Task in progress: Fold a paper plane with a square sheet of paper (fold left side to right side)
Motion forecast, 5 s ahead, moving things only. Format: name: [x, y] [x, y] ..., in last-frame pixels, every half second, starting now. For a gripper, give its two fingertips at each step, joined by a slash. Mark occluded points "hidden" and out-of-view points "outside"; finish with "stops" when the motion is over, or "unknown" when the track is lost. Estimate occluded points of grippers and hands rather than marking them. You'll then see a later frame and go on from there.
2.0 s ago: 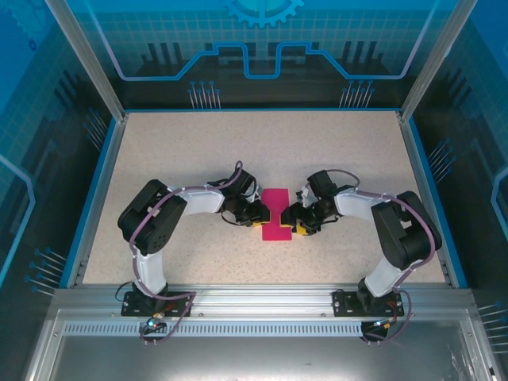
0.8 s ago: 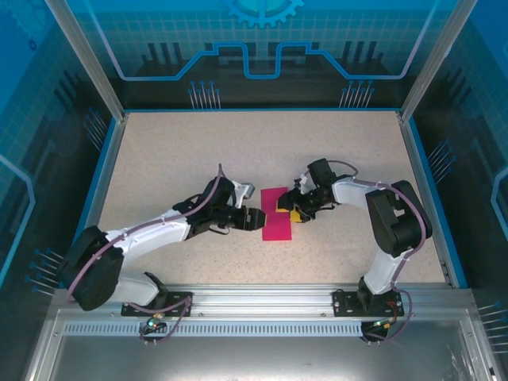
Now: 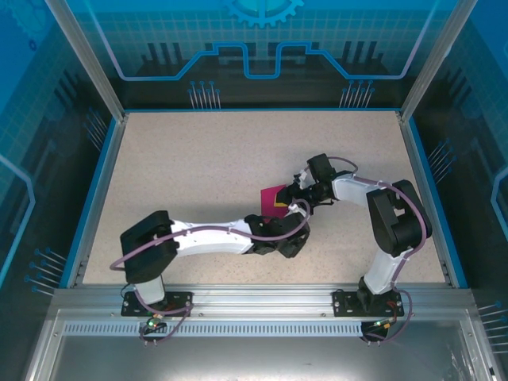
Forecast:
robot's left gripper: [281, 229]/[296, 242] [278, 226]/[288, 235] [283, 232]/[283, 232] [281, 228]/[281, 228] [273, 221]/[273, 221] [269, 219]/[269, 219] stops
robot's right gripper: [275, 205]/[284, 212] [275, 205]/[284, 212] [275, 205]/[284, 213] [284, 186]/[297, 194] [295, 219]/[295, 219] [289, 234]/[289, 234] [289, 234]/[289, 234] [289, 234]/[289, 234] [289, 234]/[289, 234] [289, 234]/[289, 234] [287, 224]/[287, 224]

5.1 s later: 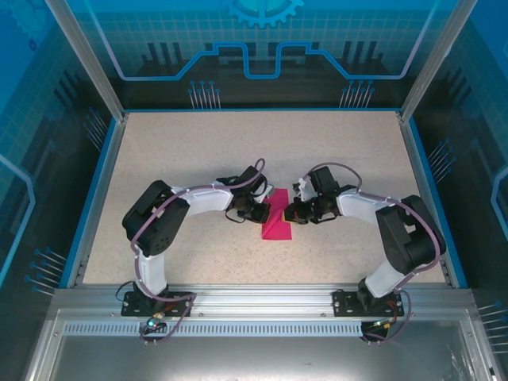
robot's left gripper: [265, 219]/[265, 219] [265, 220]/[265, 220] [265, 220]/[266, 220] [265, 220]/[266, 220] [265, 220]/[267, 220] [265, 219]/[269, 221] [266, 217]/[272, 218] [273, 234]/[278, 235] [271, 235]/[275, 236] [269, 237]/[273, 237] [266, 236]/[270, 236]
robot's right gripper: [283, 219]/[283, 219] [273, 210]/[273, 210] [276, 215]/[276, 215] [278, 217]/[278, 217] stops

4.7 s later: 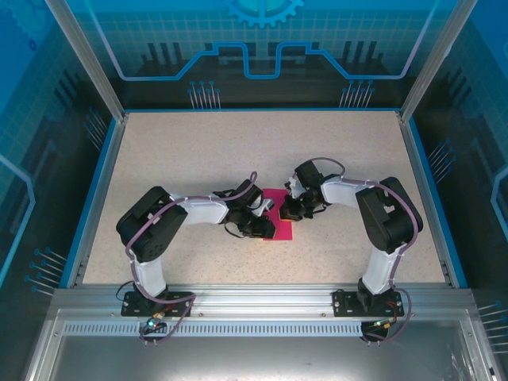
robot's left gripper: [268, 237]/[273, 237] [265, 235]/[270, 235] [260, 230]/[269, 230] [268, 231]/[271, 231] stops
robot's right gripper: [281, 219]/[281, 219] [281, 219]/[281, 219] [281, 219]/[281, 219] [281, 219]/[281, 219] [281, 219]/[281, 219] [274, 224]/[274, 224] [273, 228]/[273, 228] [280, 223]/[280, 223] [291, 215]/[291, 215] [293, 206]/[293, 206] [284, 217]/[284, 217]

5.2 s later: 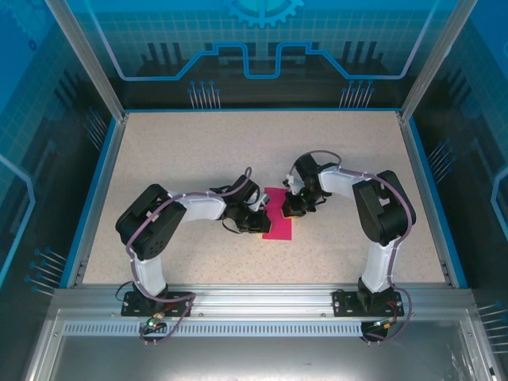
pink paper sheet: [278, 214] [278, 214] [278, 214] [278, 214] [277, 214] [278, 215] [278, 214] [277, 209] [275, 175] [271, 147] [262, 157]
robot's left gripper: [268, 232]/[269, 232] [277, 230]/[278, 230] [273, 231]/[274, 231] [261, 239]/[263, 238] [254, 220]/[263, 218] [263, 216]/[269, 215] [264, 214]/[266, 214] [262, 216]/[264, 215] [238, 188]/[252, 184] [245, 168]/[253, 168] [252, 167]/[253, 168]
robot's right gripper: [285, 217]/[285, 217] [285, 217]/[285, 217] [285, 217]/[285, 217] [285, 217]/[285, 217] [288, 199]/[304, 201] [292, 205]/[307, 209] [288, 208]/[301, 213] [276, 209]/[283, 212] [286, 190]/[286, 190] [282, 152]/[282, 152] [271, 158]/[271, 158]

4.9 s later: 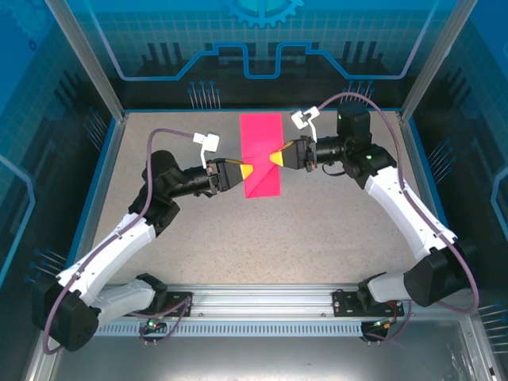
pink paper sheet: [262, 155] [261, 175] [260, 194] [259, 214] [266, 214] stops
robot's left gripper: [252, 167]/[253, 168] [254, 175]/[254, 175] [238, 203]/[238, 203] [256, 215]/[256, 215] [273, 219]/[278, 220] [271, 215]/[289, 215] [242, 206]/[257, 199] [244, 211]/[257, 203] [246, 218]/[258, 211] [250, 219]/[259, 214] [254, 222]/[261, 218]
robot's right gripper: [271, 158]/[271, 158] [311, 150]/[323, 149] [347, 170]/[374, 175] [349, 175]/[376, 179] [344, 180]/[371, 183] [338, 184]/[362, 188] [294, 201]/[306, 202] [271, 195]/[281, 195] [272, 198]/[282, 198] stops

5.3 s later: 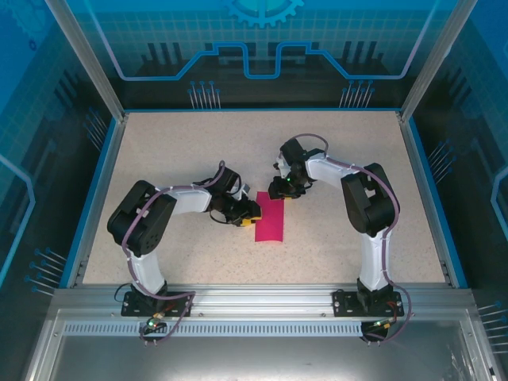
robot's left gripper: [254, 222]/[261, 218] [255, 224]/[262, 221] [258, 226]/[262, 224] [262, 227]/[262, 227] [265, 226]/[265, 225] [266, 225]/[266, 225] [262, 227]/[265, 224] [261, 207]/[263, 206] [275, 212]/[276, 211] stops
robot's right gripper: [272, 199]/[282, 199] [272, 199]/[281, 199] [272, 199]/[281, 198] [276, 198]/[290, 195] [274, 254]/[287, 239] [264, 244]/[273, 231] [268, 237]/[268, 237] [268, 241]/[268, 241] [269, 240]/[269, 240] [277, 233]/[277, 233] [284, 225]/[284, 225]

